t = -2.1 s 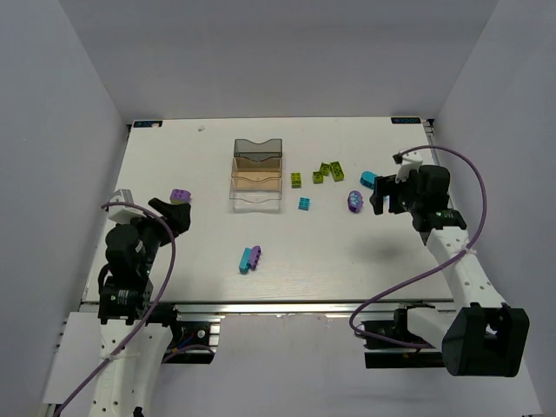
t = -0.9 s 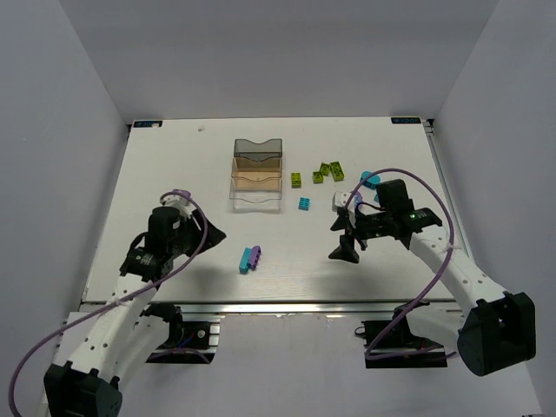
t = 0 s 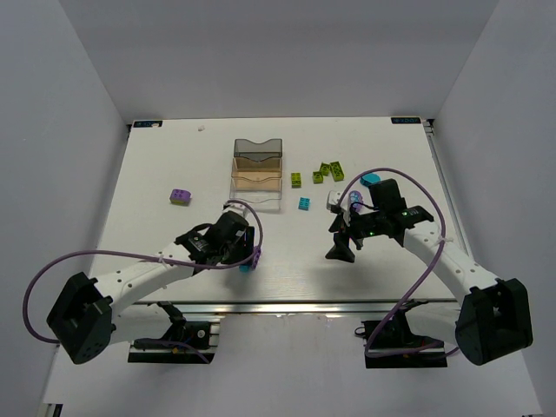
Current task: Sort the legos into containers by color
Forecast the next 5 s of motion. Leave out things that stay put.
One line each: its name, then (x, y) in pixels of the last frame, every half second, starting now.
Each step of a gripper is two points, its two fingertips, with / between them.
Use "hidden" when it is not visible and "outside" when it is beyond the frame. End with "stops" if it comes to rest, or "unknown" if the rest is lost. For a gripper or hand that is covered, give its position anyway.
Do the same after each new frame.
long teal brick: (245, 261) hidden hidden hidden (274, 229) (275, 227) (271, 225) (254, 220) hidden hidden hidden
long purple brick: (255, 257) (255, 257) (255, 256) (261, 249) (281, 232) (282, 229) (282, 227) (289, 220) (302, 208) (309, 203) (310, 205)
robot's left gripper: (233, 254)/(252, 257) (238, 263)/(251, 266) (238, 264)/(249, 267) (246, 259)/(253, 261) (264, 245)/(271, 246) (273, 241)/(280, 243) (274, 241)/(280, 242) (264, 237)/(271, 238) (244, 216)/(251, 216) (263, 189)/(270, 189) (264, 199)/(271, 199)
robot's right gripper: (325, 255)/(328, 231) (325, 255)/(329, 231) (325, 255)/(329, 231) (322, 253)/(327, 233) (294, 226)/(305, 221) (276, 223)/(286, 224) (279, 222)/(284, 223) (279, 221)/(283, 221) (289, 214)/(294, 214) (301, 201)/(306, 199) (306, 198)/(311, 196)

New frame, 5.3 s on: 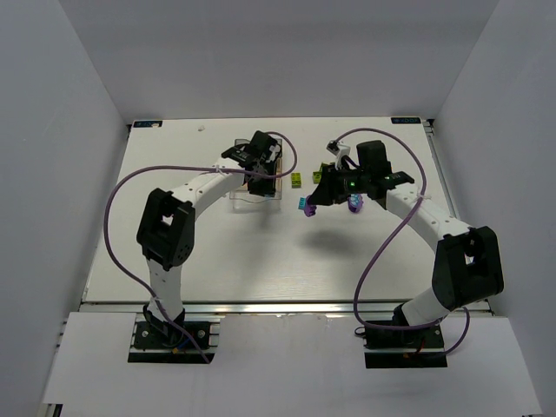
long purple brick: (310, 207) (310, 207) (292, 186) (275, 169) (259, 169) (244, 173) stops
purple brick with orange print: hidden hidden hidden hidden hidden hidden (181, 195) (181, 195) (194, 195) (225, 199) (242, 197)
rounded lime green brick: hidden hidden hidden hidden hidden hidden hidden (177, 199) hidden (237, 191) (247, 191)
robot's left gripper: (266, 194)/(272, 195) (260, 195)/(277, 196) (246, 190)/(253, 189) (209, 223)/(227, 215) (197, 228)/(217, 215) (165, 219)/(183, 197) (177, 210)/(188, 190) (180, 202)/(188, 186) (179, 199)/(182, 192) (195, 199)/(201, 191) (231, 204)/(234, 200)
robot's right gripper: (308, 201)/(314, 199) (308, 202)/(314, 200) (293, 185)/(299, 182) (268, 165)/(275, 161) (265, 157)/(280, 147) (273, 163)/(279, 156) (290, 186)/(293, 180) (297, 201)/(300, 194) (300, 199)/(303, 193) (296, 207)/(302, 195) (277, 197)/(280, 198)

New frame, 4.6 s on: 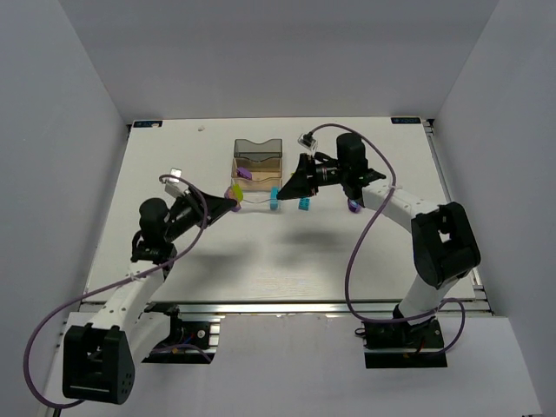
purple brick with orange print: (233, 200) (243, 198) (246, 200) (248, 202) (246, 205) (239, 206) (234, 207) (232, 210) (231, 206) (240, 192) (252, 176)
rounded lime green brick: (237, 191) (249, 191) (252, 194) (254, 195) (254, 196) (266, 145) (278, 136) hidden (269, 147) (272, 153) (272, 153)
robot's left gripper: (232, 204)/(235, 201) (246, 202)/(247, 202) (248, 204)/(249, 204) (249, 206)/(250, 206) (248, 208)/(249, 208) (239, 210)/(241, 209) (234, 212)/(237, 210) (231, 213)/(235, 211) (231, 212)/(234, 209) (241, 192)/(247, 189) (250, 173)/(258, 171)
robot's right gripper: (275, 196)/(279, 197) (265, 195)/(262, 197) (259, 196)/(256, 196) (251, 198)/(249, 198) (252, 198)/(251, 198) (262, 150)/(266, 148) (277, 143)/(284, 139) (268, 140)/(275, 135) (263, 148)/(275, 139) (280, 149)/(283, 146) (306, 181)/(306, 181)

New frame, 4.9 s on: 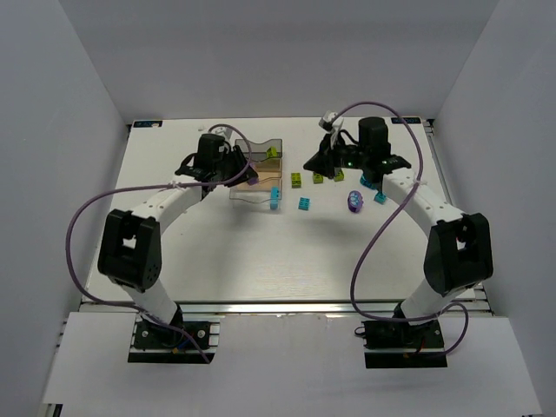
purple brick with orange print: (251, 177) (255, 165) (253, 170) (264, 177) stops
purple oval brick with flower print: (355, 202) (355, 202) (355, 202) (355, 202) (355, 202) (355, 202) (355, 202) (355, 201) (346, 198) (306, 167) (281, 162)
robot's left gripper: (249, 178)/(256, 175) (251, 164)/(259, 161) (251, 167)/(259, 164) (248, 164)/(262, 159) (231, 169)/(240, 166) (207, 211)/(225, 202) (202, 221)/(220, 211) stops
robot's right gripper: (303, 166)/(303, 166) (311, 194)/(312, 193) (315, 194)/(317, 191) (316, 197)/(322, 188) (326, 195)/(340, 188) (348, 199)/(368, 194) (346, 202)/(366, 198) (347, 205)/(361, 202) (337, 199)/(348, 196) (294, 168)/(301, 158) (267, 170)/(273, 160)

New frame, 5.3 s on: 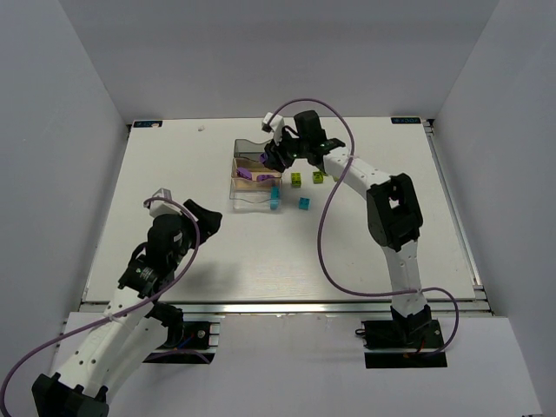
purple oval brick with flower print: (267, 159) (269, 170) (269, 170) (269, 170) (269, 170) (269, 170) (269, 170) hidden hidden (269, 170) (269, 170)
small square teal brick: (304, 203) (304, 203) (304, 203) (304, 203) (304, 203) (304, 203) (304, 203) hidden hidden hidden (261, 192)
robot's left gripper: (202, 225)/(219, 214) (212, 224)/(228, 214) (241, 207)/(244, 206) (293, 193)/(309, 195) (299, 190)/(316, 194) (297, 198)/(312, 203) (302, 198)/(310, 200) (302, 191)/(310, 193) (265, 173)/(274, 173) (254, 178)/(263, 178) (253, 184)/(268, 184)
robot's right gripper: (265, 165)/(271, 155) (264, 171)/(272, 156) (287, 151)/(287, 151) (339, 185)/(357, 174) (362, 183)/(375, 177) (360, 186)/(373, 180) (360, 186)/(373, 180) (362, 185)/(371, 181) (365, 186)/(366, 186) (363, 188)/(368, 186) (361, 192)/(372, 189)

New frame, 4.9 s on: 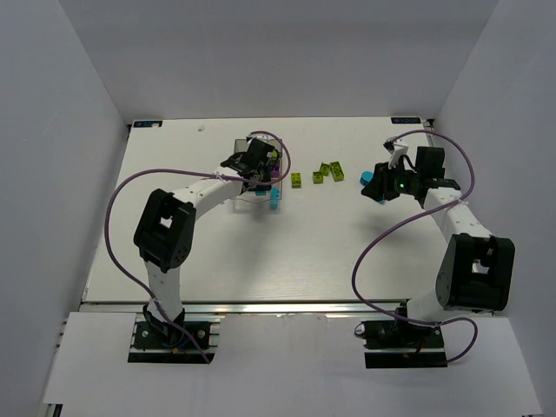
small square teal brick: (381, 197) (381, 197) (381, 197) (381, 197) hidden hidden (335, 195) (286, 184) (258, 186) (251, 195) (255, 199)
robot's left gripper: (256, 185)/(265, 185) (256, 178)/(268, 178) (236, 187)/(253, 183) (227, 207)/(243, 201) (223, 213)/(239, 206) (222, 215)/(238, 208) (216, 220)/(234, 211) (206, 225)/(223, 215) (197, 235)/(213, 223) stops
robot's right gripper: (362, 191)/(370, 188) (367, 190)/(380, 187) (375, 193)/(397, 190) (376, 199)/(392, 190) (373, 204)/(386, 195) (377, 200)/(383, 196) (340, 201)/(344, 194) (277, 191)/(279, 183) (253, 193)/(255, 185) (252, 197)/(255, 189) (253, 202)/(259, 185)

